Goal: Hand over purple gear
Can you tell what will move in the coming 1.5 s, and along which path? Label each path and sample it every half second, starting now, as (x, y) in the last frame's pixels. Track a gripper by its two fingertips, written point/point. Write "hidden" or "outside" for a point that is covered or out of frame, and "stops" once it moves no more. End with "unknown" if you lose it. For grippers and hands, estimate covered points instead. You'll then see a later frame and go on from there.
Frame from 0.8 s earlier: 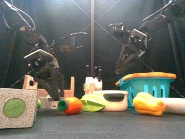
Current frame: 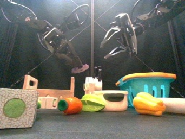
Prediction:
purple gear: (80, 69) (91, 54) (96, 50) (97, 52)
left gripper: (79, 68)/(82, 67) (90, 52)/(93, 50) (95, 48)/(98, 46) (95, 50)/(98, 48)
right gripper: (101, 48)/(105, 58) (95, 43)/(101, 54) (94, 40)/(97, 54) (96, 45)/(100, 52)

